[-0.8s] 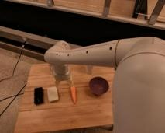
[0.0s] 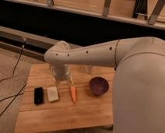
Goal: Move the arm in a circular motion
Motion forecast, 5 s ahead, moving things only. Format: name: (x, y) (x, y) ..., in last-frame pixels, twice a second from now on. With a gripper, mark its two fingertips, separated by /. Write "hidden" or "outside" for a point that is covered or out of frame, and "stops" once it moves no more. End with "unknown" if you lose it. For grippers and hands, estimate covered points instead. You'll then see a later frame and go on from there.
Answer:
robot's right gripper: (58, 87)/(74, 85) (58, 87)/(74, 85) (58, 87)/(74, 85) (58, 87)/(74, 85) (58, 87)/(74, 85) (60, 86)/(76, 84) (67, 81)/(82, 80) (66, 76)/(80, 73) (56, 76)/(70, 72) (46, 81)/(60, 76) (47, 86)/(64, 81)

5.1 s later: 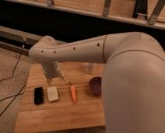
robot's right gripper: (50, 86)/(66, 81) (63, 79)/(79, 75) (62, 71)/(76, 68) (53, 71)/(66, 67) (42, 78)/(56, 73) (38, 85)/(53, 80) (51, 83)/(68, 80) (65, 76)/(81, 73) (67, 67)/(81, 65) (60, 65)/(73, 62) (47, 70)/(61, 67)

